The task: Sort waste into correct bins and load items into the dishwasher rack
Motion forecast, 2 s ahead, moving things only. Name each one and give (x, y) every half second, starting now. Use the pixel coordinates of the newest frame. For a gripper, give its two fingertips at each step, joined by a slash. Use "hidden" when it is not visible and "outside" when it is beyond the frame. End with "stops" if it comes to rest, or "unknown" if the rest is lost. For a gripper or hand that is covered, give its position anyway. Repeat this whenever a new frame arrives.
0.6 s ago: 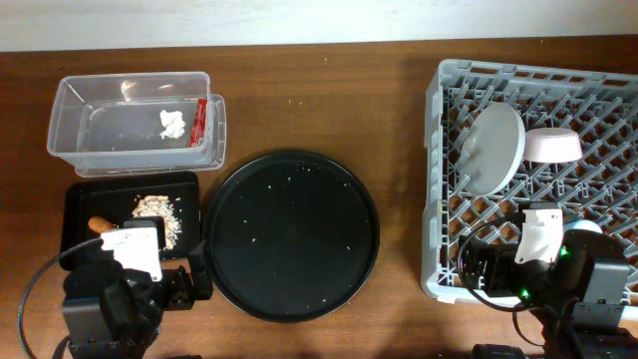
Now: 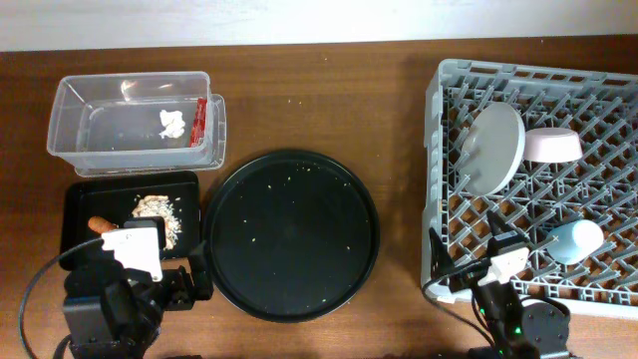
robot's left gripper: (147, 248)/(206, 245) (147, 248)/(206, 245) (146, 248)/(206, 245) (155, 218)/(212, 219) (167, 226)/(220, 228)
robot's right gripper: (434, 230)/(487, 213) (444, 222)/(496, 216) stops

